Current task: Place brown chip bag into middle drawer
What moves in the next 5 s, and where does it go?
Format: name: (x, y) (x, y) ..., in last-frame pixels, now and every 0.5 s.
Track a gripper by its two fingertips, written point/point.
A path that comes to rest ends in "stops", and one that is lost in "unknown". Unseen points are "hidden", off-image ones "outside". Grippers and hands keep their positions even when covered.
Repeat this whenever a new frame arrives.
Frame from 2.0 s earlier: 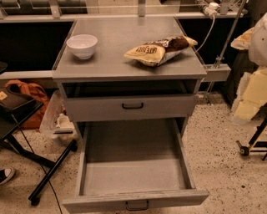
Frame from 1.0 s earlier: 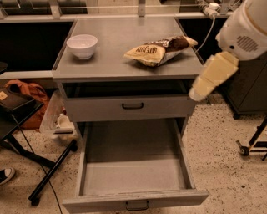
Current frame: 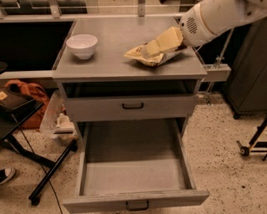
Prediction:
robot gripper with yellow fingers: (144, 54)/(182, 26) (144, 50)/(186, 28) (143, 49)/(186, 31) (142, 45)/(189, 39) (144, 41)/(192, 43) (144, 38)/(192, 44) (141, 36)/(188, 45) (136, 37)/(181, 47) (134, 43)/(178, 53) (135, 48)/(175, 58) (140, 48)/(174, 58)

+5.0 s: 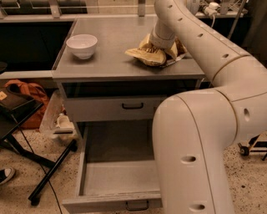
brown chip bag: (161, 52) (161, 51) (161, 50) (166, 38) (174, 27) (172, 52) (163, 103) (156, 116) (149, 129) (141, 142) (130, 154)
robot gripper with yellow fingers: (140, 48)/(174, 58) (147, 47)/(171, 56) (154, 46)/(168, 54) (160, 34)/(172, 40) (166, 21)/(177, 28) (165, 46)/(176, 52) (155, 97)/(165, 102) (148, 111)/(158, 116) (140, 125)/(150, 129) (132, 139)/(141, 143) (123, 155)/(131, 156)

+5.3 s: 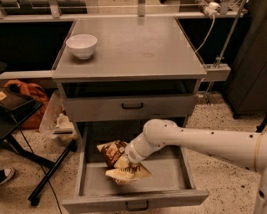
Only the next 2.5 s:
brown chip bag: (123, 162) (116, 166) (114, 167) (113, 166) (114, 168) (115, 169)
robot gripper with yellow fingers: (116, 166)/(124, 165) (111, 171)/(118, 168) (108, 172)/(116, 169) (109, 170)/(118, 166) (112, 168)/(122, 161) (115, 167)/(126, 155)

